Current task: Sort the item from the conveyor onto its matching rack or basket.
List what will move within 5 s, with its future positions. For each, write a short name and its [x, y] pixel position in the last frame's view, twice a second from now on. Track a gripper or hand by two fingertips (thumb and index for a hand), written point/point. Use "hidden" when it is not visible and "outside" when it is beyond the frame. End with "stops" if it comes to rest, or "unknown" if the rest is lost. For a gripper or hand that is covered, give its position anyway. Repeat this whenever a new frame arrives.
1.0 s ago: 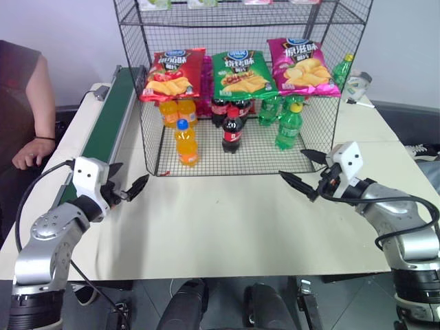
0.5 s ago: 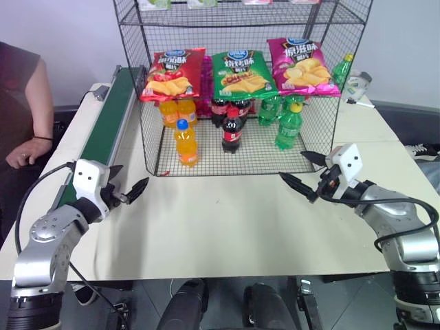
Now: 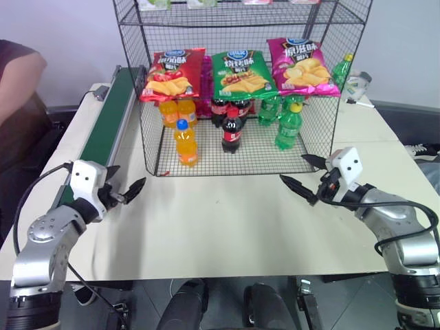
orange soda bottle with blue cap: [186, 144] [186, 144] [186, 144] [89, 95] [89, 89] [97, 91] [97, 94] [90, 109] [84, 122] [74, 138] [62, 162]
left gripper: [120, 166]/[146, 177] [113, 163]/[141, 173] [108, 163]/[137, 172] [103, 164]/[133, 171] [80, 163]/[111, 167] [69, 164]/[101, 167] [66, 165]/[99, 166] [62, 158]/[95, 159] [53, 158]/[87, 157] [50, 156]/[85, 155] [43, 152]/[79, 151]
right gripper: [279, 175]/[300, 155] [272, 173]/[294, 153] [267, 173]/[289, 153] [265, 169]/[286, 149] [260, 169]/[280, 148] [254, 168]/[275, 148] [251, 169]/[270, 148] [249, 169]/[268, 148] stops
human hand: outside [131, 96]/[146, 115] [186, 117]/[188, 113] [62, 61]/[83, 58] [65, 66]/[82, 66] [62, 70]/[77, 66] [43, 90]/[55, 84] [38, 166]/[31, 169] stops

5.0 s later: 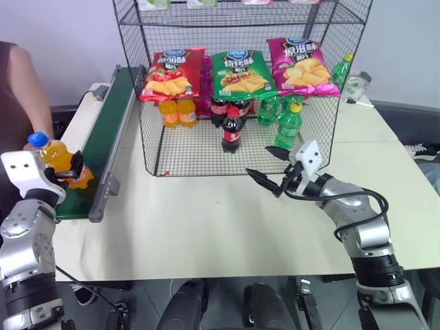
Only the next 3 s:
orange soda bottle with blue cap: [62, 162] [108, 156] [154, 150] [183, 138] [179, 144] [177, 145] [175, 146]
left gripper: [43, 152]/[79, 151] [92, 145]/[125, 146] [141, 138]/[171, 141] [171, 128]/[194, 127] [167, 132]/[188, 132] [162, 129]/[194, 131] [150, 130]/[178, 136]
right gripper: [245, 168]/[265, 147] [248, 168]/[267, 146] [250, 168]/[270, 145] [255, 167]/[276, 146] stops

